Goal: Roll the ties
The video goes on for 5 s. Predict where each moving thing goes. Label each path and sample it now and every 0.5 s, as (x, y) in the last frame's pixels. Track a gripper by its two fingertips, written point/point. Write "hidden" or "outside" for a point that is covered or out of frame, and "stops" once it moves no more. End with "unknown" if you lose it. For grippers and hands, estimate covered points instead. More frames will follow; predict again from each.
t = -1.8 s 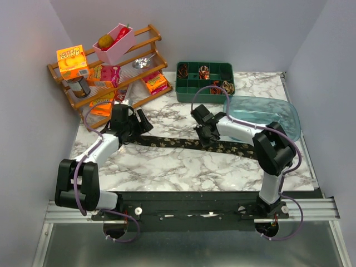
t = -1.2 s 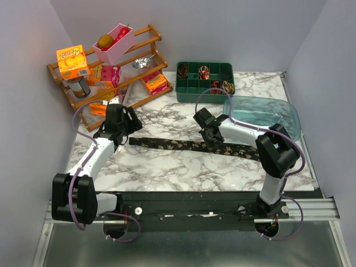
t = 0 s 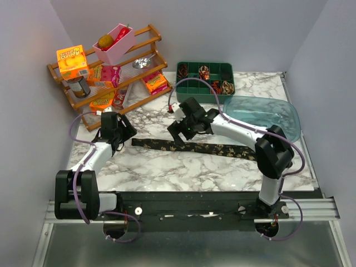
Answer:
black floral tie: (210, 149) (210, 149) (210, 149) (210, 149) (214, 151) (219, 154) stops
robot's left gripper: (125, 136)/(135, 130) (126, 136)/(136, 130) (126, 136)/(137, 130) (126, 136)/(137, 130) (126, 138)/(137, 131) (127, 139)/(137, 132) (127, 139)/(137, 133) (132, 144)/(141, 139) (135, 148)/(143, 143) (136, 149)/(143, 144) (139, 148)/(146, 143)
robot's right gripper: (176, 144)/(187, 133) (170, 148)/(179, 135) (169, 152)/(176, 140) (170, 150)/(174, 143) (174, 152)/(178, 145) (180, 157)/(186, 146) (172, 155)/(180, 141) (165, 151)/(175, 140) (154, 151)/(163, 138) (155, 156)/(162, 143) (157, 152)/(160, 145)

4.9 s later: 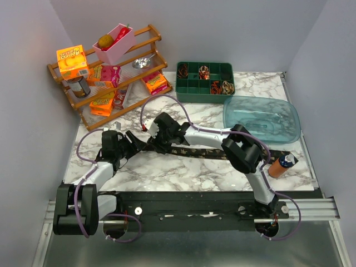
robot's left gripper: (138, 148)/(146, 143) (139, 149)/(146, 144) (138, 145)/(145, 141) (138, 146)/(145, 143) (140, 147)/(146, 143) (143, 149)/(146, 147) (144, 144)/(144, 144) (141, 143)/(141, 143) (141, 144)/(141, 144) (144, 141)/(144, 141) (147, 142)/(147, 142)
robot's right gripper: (156, 153)/(160, 145) (157, 152)/(159, 148) (156, 154)/(159, 149) (156, 154)/(158, 149) (156, 155)/(158, 149) (156, 156)/(158, 150) (156, 157)/(161, 146) (153, 147)/(153, 147) (151, 149)/(151, 149) (149, 151)/(149, 151) (149, 153)/(149, 153)

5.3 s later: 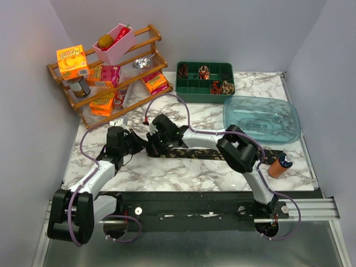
robot's right gripper: (149, 153)/(149, 153) (149, 153)/(149, 153) (150, 142)/(150, 142) (157, 150)/(157, 150) (154, 156)/(163, 145) (153, 157)/(161, 145) (152, 154)/(156, 146) (152, 152)/(154, 149) (152, 152)/(153, 150) (151, 154)/(155, 146) (151, 150)/(151, 150)

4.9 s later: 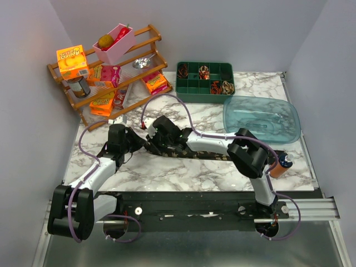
robot's left gripper: (144, 140)/(144, 140) (145, 139)/(145, 139) (148, 139)/(148, 139) (148, 139)/(148, 139) (152, 138)/(152, 138) (158, 142)/(158, 142) (159, 144)/(166, 142) (160, 144)/(166, 143) (158, 141)/(163, 140) (153, 142)/(160, 140) (148, 146)/(155, 143)
robot's right gripper: (152, 150)/(152, 149) (150, 152)/(150, 152) (150, 150)/(150, 150) (155, 146)/(155, 146) (157, 140)/(157, 140) (165, 148)/(165, 148) (170, 148)/(170, 148) (167, 145)/(167, 145) (163, 147)/(163, 147) stops

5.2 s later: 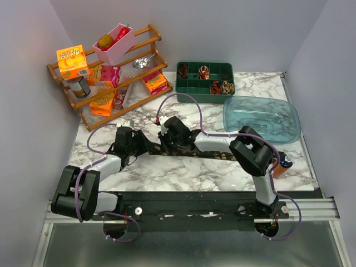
robot's left gripper: (146, 147)/(153, 144) (149, 147)/(154, 144) (151, 146)/(151, 146) (152, 141)/(152, 141) (157, 140)/(157, 140) (158, 139)/(158, 139) (159, 140)/(159, 140) (155, 140)/(155, 140) (144, 139)/(144, 139) (154, 143)/(154, 143) (164, 144)/(165, 144)
robot's right gripper: (161, 148)/(161, 148) (161, 148)/(161, 148) (160, 148)/(160, 148) (158, 148)/(158, 148) (158, 148)/(158, 148) (158, 149)/(158, 149) (158, 149)/(158, 149) (158, 146)/(158, 146) (161, 137)/(161, 137) (169, 138)/(169, 138) (176, 139)/(176, 139)

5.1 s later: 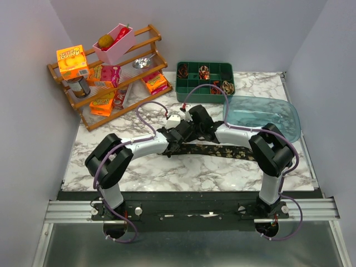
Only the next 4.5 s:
robot's left gripper: (164, 144)/(167, 145) (172, 147)/(176, 147) (171, 147)/(180, 147) (165, 142)/(176, 141) (156, 145)/(167, 142) (160, 148)/(169, 143) (162, 148)/(170, 144) (159, 148)/(167, 144) (154, 147)/(163, 144) (153, 149)/(162, 147)
robot's right gripper: (178, 139)/(178, 139) (182, 139)/(182, 139) (182, 137)/(182, 137) (175, 138)/(175, 138) (172, 147)/(172, 147) (172, 149)/(172, 149) (173, 150)/(173, 150) (173, 144)/(173, 144) (178, 144)/(178, 144) (178, 145)/(178, 145)

